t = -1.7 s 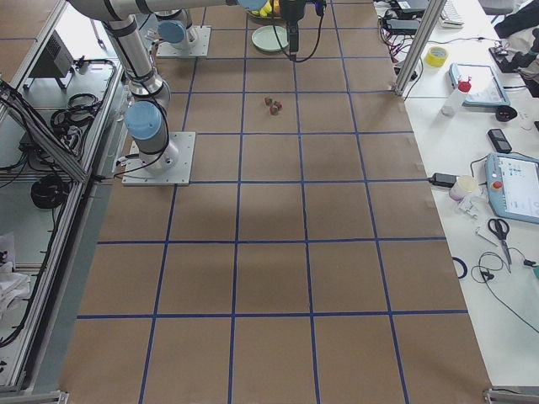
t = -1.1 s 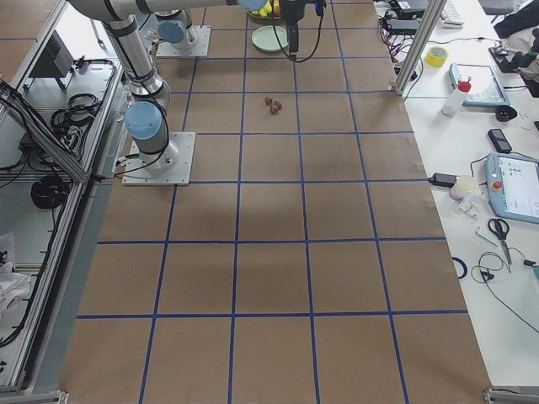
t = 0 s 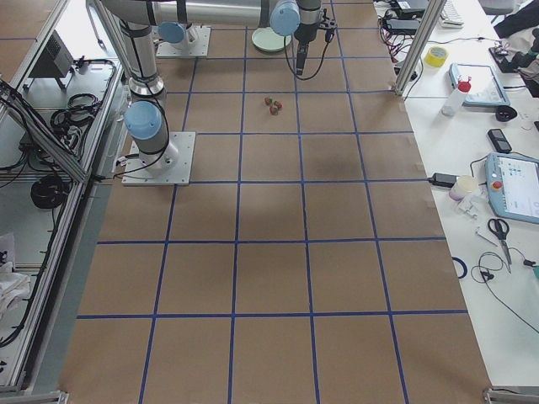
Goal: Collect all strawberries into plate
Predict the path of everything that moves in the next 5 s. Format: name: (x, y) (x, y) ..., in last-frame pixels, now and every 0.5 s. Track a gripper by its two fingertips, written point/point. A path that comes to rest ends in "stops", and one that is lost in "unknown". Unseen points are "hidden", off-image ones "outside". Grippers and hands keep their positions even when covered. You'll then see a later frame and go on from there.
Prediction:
red strawberry: (268, 101) (268, 101) (268, 101) (268, 101) (268, 101) (268, 101) (269, 89) (270, 77) (271, 66) stops
robot's right gripper: (302, 61)/(298, 76) (296, 73)/(288, 86) (284, 84)/(273, 95) (275, 93)/(262, 102) (273, 96)/(260, 105) (269, 98)/(264, 102) (271, 89)/(266, 93) (274, 69)/(270, 74) (275, 68)/(271, 73) (277, 65)/(266, 76) (283, 73)/(273, 84)

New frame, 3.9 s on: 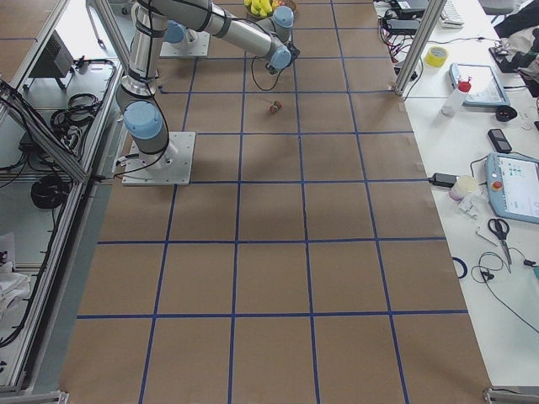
red strawberry: (278, 104) (278, 104) (278, 104) (278, 104) (278, 104) (278, 104) (278, 104) (278, 102) (278, 93) (279, 84) (279, 77)
robot's right gripper: (275, 68)/(271, 72) (277, 65)/(267, 75) (281, 71)/(271, 82) (283, 77)/(281, 90) (277, 88)/(285, 100) (275, 97)/(286, 107) (275, 102)/(284, 109) (278, 104)/(282, 107) (282, 88)/(284, 93) (280, 78)/(280, 83) (280, 74)/(279, 79)

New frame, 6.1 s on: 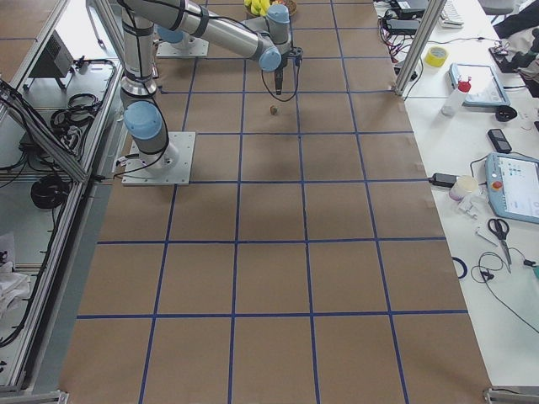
strawberry with green top: (274, 109) (274, 109) (274, 109) (275, 107) (272, 95) (264, 73) stops
robot's left gripper: outside/(274, 2) outside/(274, 2) outside/(274, 1) outside/(274, 1) outside/(273, 1) outside/(274, 1) outside/(274, 1) outside/(274, 1) outside/(275, 1) outside/(275, 3) (268, 5)/(272, 15)
robot's right gripper: (279, 80)/(278, 93) (273, 100)/(270, 113) (272, 102)/(269, 115) (272, 106)/(270, 114) (275, 95)/(273, 101) (264, 70)/(262, 75) (260, 67)/(258, 72) (260, 70)/(258, 75) (264, 58)/(260, 71) (278, 58)/(278, 72) (288, 46)/(289, 62)

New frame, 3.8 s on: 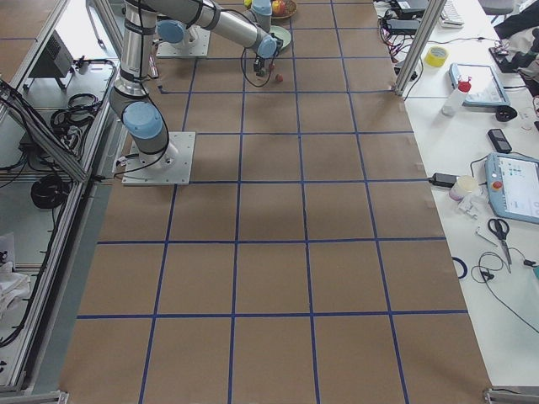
red strawberry: (271, 66) (271, 66) (271, 66) (271, 66) (271, 66) (271, 66) (271, 66) (272, 63) (277, 51) (282, 40) (282, 34)
robot's left gripper: outside/(274, 1) outside/(275, 2) outside/(273, 8) (267, 14)/(274, 24) (268, 33)/(278, 42) (268, 49)/(280, 57) (270, 59)/(283, 67) (272, 66)/(278, 70) (279, 57)/(282, 60) (285, 30)/(286, 35) (280, 20)/(281, 25)
robot's right gripper: (262, 64)/(258, 73) (271, 57)/(270, 71) (282, 56)/(283, 71) (290, 35)/(291, 50) (296, 34)/(296, 49) (295, 40)/(294, 56) (298, 44)/(297, 61) (298, 44)/(297, 60) stops

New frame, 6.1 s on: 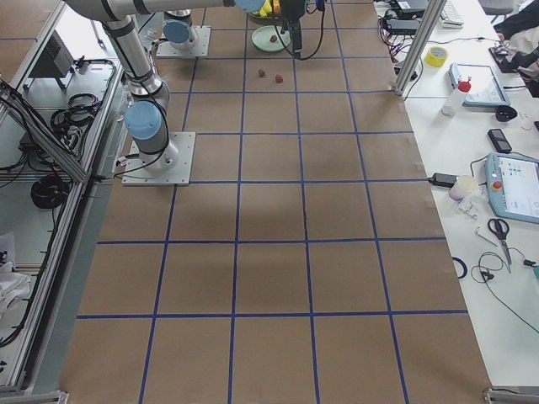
strawberry with green top: (262, 73) (262, 73) (262, 73) (262, 73) (265, 68) (268, 62) (274, 51) (279, 42) stops
robot's left gripper: (279, 20)/(281, 33) (282, 28)/(286, 40) (268, 43)/(275, 55) (257, 59)/(267, 69) (255, 66)/(264, 75) (260, 66)/(264, 70) (274, 50)/(277, 54) (275, 40)/(278, 44) (271, 32)/(274, 38) (274, 30)/(281, 40) (275, 50)/(285, 58)

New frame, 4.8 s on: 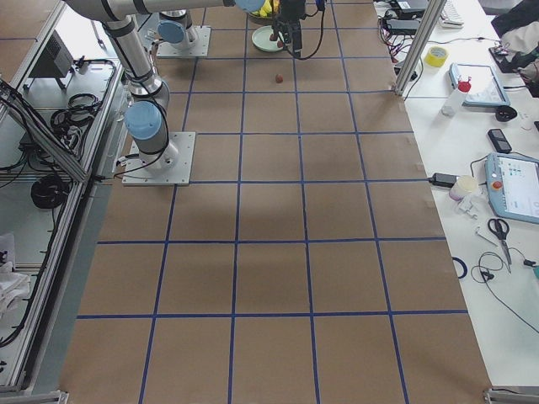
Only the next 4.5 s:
red strawberry: (279, 78) (279, 78) (279, 78) (281, 67) (283, 52) (284, 39) (278, 37) (275, 41) stops
robot's left gripper: (275, 39)/(284, 48) (275, 58)/(284, 66) (274, 72)/(281, 78) (279, 75)/(282, 78) (289, 51)/(291, 55) (284, 34)/(285, 38) (275, 30)/(276, 34) (276, 24)/(278, 34) outside/(290, 11) outside

